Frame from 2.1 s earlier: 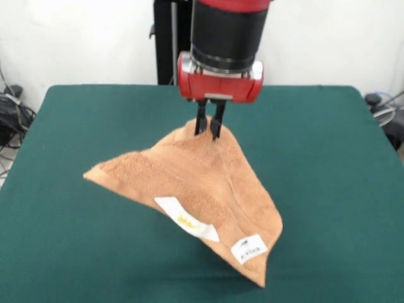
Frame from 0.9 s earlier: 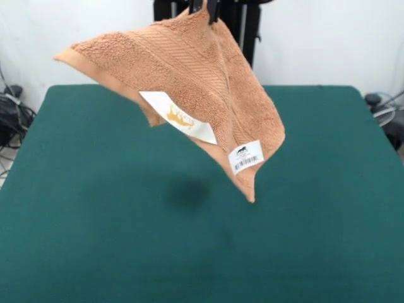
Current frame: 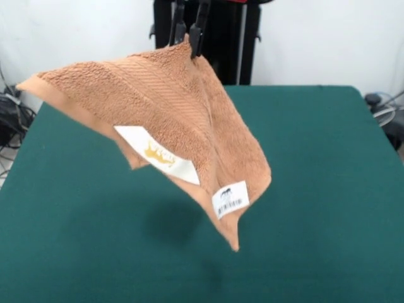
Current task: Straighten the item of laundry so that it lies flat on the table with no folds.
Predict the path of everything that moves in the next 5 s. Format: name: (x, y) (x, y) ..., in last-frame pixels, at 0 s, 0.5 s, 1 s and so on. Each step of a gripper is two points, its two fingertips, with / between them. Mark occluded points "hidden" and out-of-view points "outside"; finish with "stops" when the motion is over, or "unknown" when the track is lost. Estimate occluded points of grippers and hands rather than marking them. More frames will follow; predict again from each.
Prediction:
orange towel: (167, 122) (184, 96) (196, 108) (200, 121) (192, 129) (190, 122) (185, 85) (184, 31) (192, 10) (200, 9) (199, 13)
gripper: (186, 56)/(186, 56) (198, 37)/(198, 37) (208, 54)/(208, 54) (212, 71)/(212, 71) (202, 83)/(202, 83) (201, 82)/(201, 82) (195, 35)/(195, 35) outside outside outside outside

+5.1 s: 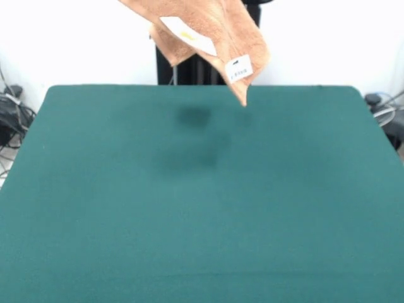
orange towel: (198, 14) (192, 18) (196, 33) (210, 56) (233, 73) (226, 110) (226, 110) (226, 110) (223, 110) (218, 111) (215, 111)
gripper: outside outside outside (214, 9)/(214, 9) (240, 29)/(240, 29) (258, 37)/(238, 41) (247, 42)/(228, 45) (242, 56)/(222, 59) (227, 91)/(209, 95) (210, 99)/(193, 102) (198, 116)/(182, 118)

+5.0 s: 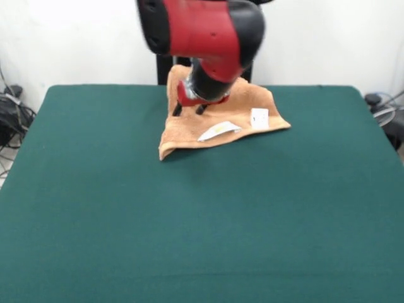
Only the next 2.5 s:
orange towel: (215, 111) (213, 111) (206, 112) stops
gripper: (198, 115)/(181, 118) (194, 117)/(179, 115) (187, 119)/(171, 115) stops

